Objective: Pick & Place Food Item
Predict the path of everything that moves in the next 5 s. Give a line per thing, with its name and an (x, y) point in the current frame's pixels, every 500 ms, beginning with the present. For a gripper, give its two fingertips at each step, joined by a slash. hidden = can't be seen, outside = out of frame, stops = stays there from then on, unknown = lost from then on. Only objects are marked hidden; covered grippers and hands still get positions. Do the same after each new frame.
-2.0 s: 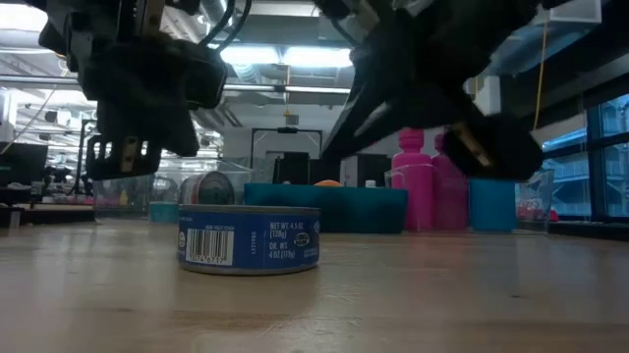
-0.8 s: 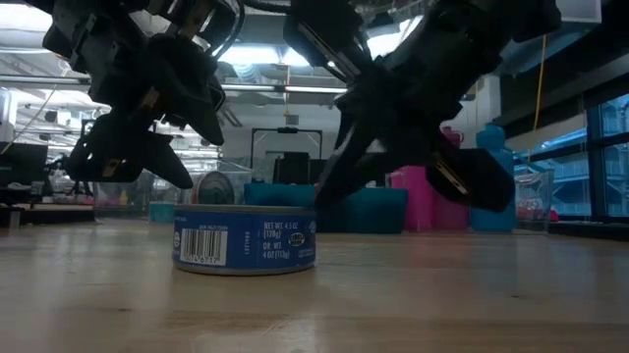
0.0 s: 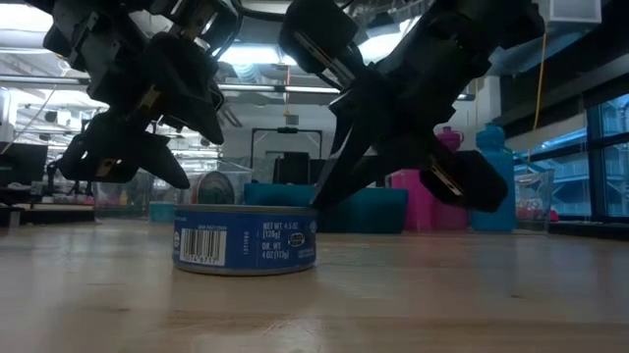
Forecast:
blue tuna can: (244, 239) (238, 237) (240, 232) (246, 218) (253, 199) (252, 199) (249, 199) (246, 167) (239, 113) (223, 79) (207, 60)
robot's left gripper: (185, 175)/(214, 133) (179, 173)/(209, 131) (175, 171)/(208, 128) (167, 196)/(203, 153) (175, 205)/(225, 148) (210, 201)/(253, 152) (242, 191)/(263, 161) (245, 173)/(265, 142) (245, 90)/(259, 62) (240, 75)/(251, 53) (192, 53)/(201, 42)
robot's right gripper: (316, 207)/(316, 207) (314, 215)/(314, 215) (318, 219)/(318, 219) (319, 221)/(319, 221) (321, 225)/(321, 225) (317, 222)/(317, 222) (315, 218)/(315, 218) (313, 203)/(316, 206) (304, 89)/(311, 98) (347, 4)/(351, 14) outside

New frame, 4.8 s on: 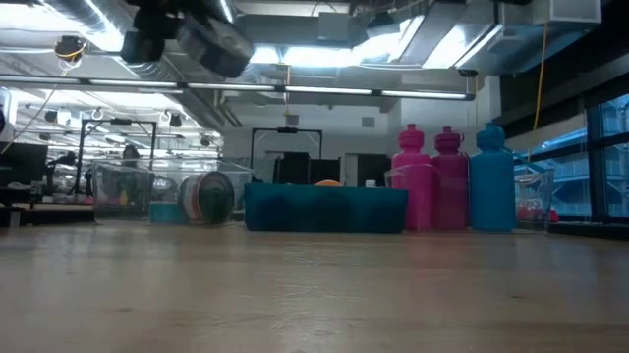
blue tuna can: (215, 44) (194, 84) (172, 125) (154, 161) (150, 183) (146, 191) (143, 195) (146, 195) (141, 200) stops
robot's left gripper: (220, 43)/(228, 25) (167, 80)/(178, 76) (157, 127)/(169, 126) (152, 151)/(163, 153) (147, 171)/(158, 173) (145, 181)/(156, 183) (139, 181)/(155, 184) (146, 176)/(172, 178) (171, 125)/(192, 123) (272, 7)/outside outside

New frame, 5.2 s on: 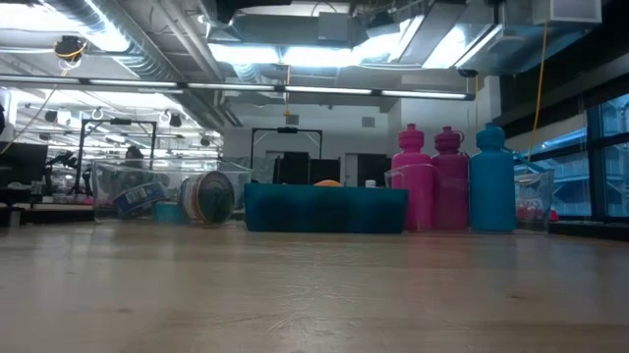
robot's left gripper: outside (309, 43)/(315, 11) (286, 52)/(289, 23) (264, 95)/(265, 72) (212, 83)/(210, 59) (171, 95)/(168, 74) (170, 111)/(166, 96) (169, 136)/(168, 125) (168, 148)/(161, 138) (167, 144)/(156, 134) (167, 144)/(156, 133)
robot's right gripper: outside outside outside (495, 40)/(494, 40) (494, 53)/(493, 54) (489, 55)/(488, 56) (486, 59)/(485, 60) (487, 116)/(487, 117) (506, 65)/(505, 66) stops

